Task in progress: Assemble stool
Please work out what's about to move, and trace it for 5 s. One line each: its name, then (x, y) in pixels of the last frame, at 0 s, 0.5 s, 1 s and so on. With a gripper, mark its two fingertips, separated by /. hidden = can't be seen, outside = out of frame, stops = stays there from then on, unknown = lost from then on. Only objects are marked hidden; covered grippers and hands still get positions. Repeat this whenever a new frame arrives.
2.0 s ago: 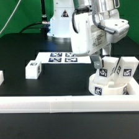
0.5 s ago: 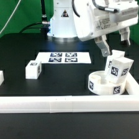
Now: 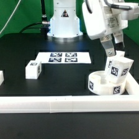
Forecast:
white stool leg: (119, 71) (119, 71) (119, 71) (119, 71) (119, 71) (119, 71) (118, 71) (116, 72) (116, 72) (118, 73) (120, 72)
white stool leg: (114, 64) (114, 64) (114, 64) (114, 64) (114, 64) (114, 64) (113, 64) (112, 64) (113, 65) (112, 65) (103, 68)
round white stool seat: (107, 83) (107, 83) (107, 83) (107, 83) (107, 83) (107, 83) (107, 83) (106, 83) (106, 84) (108, 85) (110, 87)
gripper: (120, 50)/(113, 55) (116, 50)/(126, 51) (110, 51)/(131, 50) (107, 54)/(135, 51) (107, 57)/(134, 53) (109, 59)/(131, 55) (108, 65)/(125, 60) (109, 66)/(118, 63) (109, 66)/(119, 63) (111, 65)/(125, 65) (117, 65)/(131, 65)

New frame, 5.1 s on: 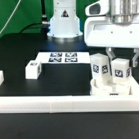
gripper: (117, 64)/(131, 66) (118, 64)/(129, 66) (125, 64)/(128, 67) (127, 63)/(128, 67) (128, 52)/(132, 55) (122, 51)/outside (120, 50)/outside (116, 54)/outside (118, 56)/outside (117, 64)/(132, 59) (113, 68)/(128, 62)

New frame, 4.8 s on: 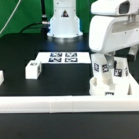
white stool leg: (119, 71) (119, 71) (119, 71) (120, 71) (122, 71) (124, 71) (126, 72) (124, 72) (123, 72) stops
white stool leg: (101, 68) (101, 67) (100, 67) (103, 66) (105, 65) (105, 65) (105, 65) (108, 64) (106, 64) stops
round white stool seat: (109, 87) (108, 86) (106, 86) (106, 85) (107, 84) (108, 84) (108, 84) (107, 83) stops
gripper: (114, 67)/(129, 62) (115, 67)/(126, 63) (116, 66)/(126, 64) (117, 64)/(130, 65) (116, 64)/(129, 66) (119, 63)/(128, 66) (124, 63)/(127, 66) (125, 63)/(122, 67) (125, 64)/(121, 67) (119, 51)/(115, 55) (117, 50)/(113, 54)

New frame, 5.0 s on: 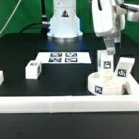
gripper: (117, 50)/(113, 54) (87, 51)/(91, 53) (85, 51)/(88, 54) (71, 52)/(84, 54) (62, 56)/(85, 56) (55, 58)/(80, 58) (26, 62)/(50, 63) (17, 64)/(40, 65) (16, 66)/(38, 66) (23, 69)/(44, 68) (20, 68)/(42, 67)

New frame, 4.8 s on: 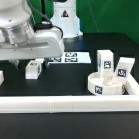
white stool leg: (33, 69) (33, 69) (33, 69) (33, 69) (33, 69) (37, 64) (43, 57) (45, 57) (50, 55) (59, 52) (70, 53)
gripper: (21, 68)/(43, 67) (21, 67)/(42, 66) (21, 64)/(42, 64) (24, 66)/(44, 67) (21, 70)/(41, 71) (25, 70)/(36, 71) (34, 62)/(45, 62) (37, 57)/(49, 57) (48, 51)/(60, 51) (50, 50)/(63, 50) (58, 48)/(71, 49)

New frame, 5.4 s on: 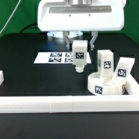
white stool leg: (80, 55) (92, 56) (96, 57) (97, 60) (98, 65) (99, 68) (99, 71) stops
gripper: (72, 49)/(86, 49) (86, 50)/(100, 49) (87, 51)/(101, 50) (92, 57)/(106, 57) (93, 60)/(107, 60) (93, 63)/(106, 63) (92, 65)/(106, 65) (83, 62)/(109, 62) (83, 52)/(111, 52) (82, 54)/(109, 54) (83, 57)/(110, 57)

